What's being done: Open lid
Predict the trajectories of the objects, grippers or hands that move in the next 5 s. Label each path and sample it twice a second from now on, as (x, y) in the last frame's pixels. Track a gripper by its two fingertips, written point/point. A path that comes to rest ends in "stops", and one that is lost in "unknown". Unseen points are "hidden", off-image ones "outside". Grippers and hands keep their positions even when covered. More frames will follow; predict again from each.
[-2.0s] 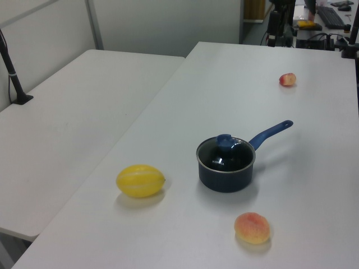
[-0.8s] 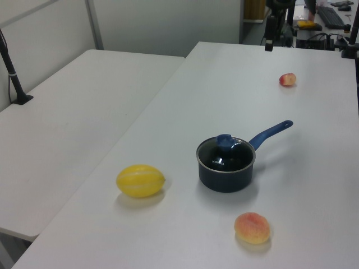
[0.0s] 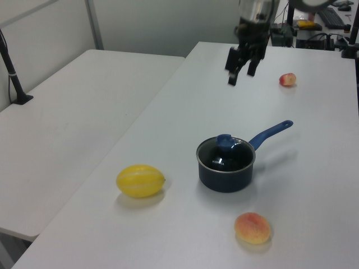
glass lid with blue knob: (226, 154) (226, 154) (226, 154) (226, 154) (226, 154) (226, 154) (226, 152) (226, 147) (231, 127) (244, 95) (266, 72)
black two-finger gripper: (232, 85)/(251, 75) (219, 116)/(239, 104) (214, 133)/(232, 119) (212, 144)/(229, 129) (212, 149)/(229, 133) (215, 153)/(229, 137) (220, 153)/(228, 140) (221, 145)/(227, 138) (226, 125)/(232, 118) (241, 92)/(247, 86) (264, 68)/(268, 63)

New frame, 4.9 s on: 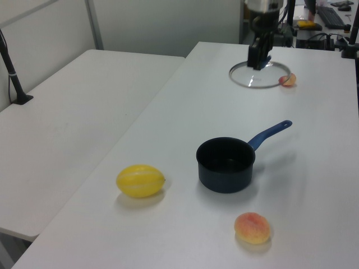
glass lid with blue knob: (260, 73) (282, 69) (284, 91) (283, 110) (281, 120) (279, 122) stops
black two-finger gripper: (257, 69)/(263, 64) (280, 65)/(282, 60) (284, 89)/(284, 83) (283, 107)/(283, 101) (282, 118)/(280, 112) (280, 120)/(280, 114) (279, 122)/(280, 108) (275, 90)/(279, 78) (275, 47)/(285, 39) (274, 36)/(288, 28) (269, 36)/(286, 28)

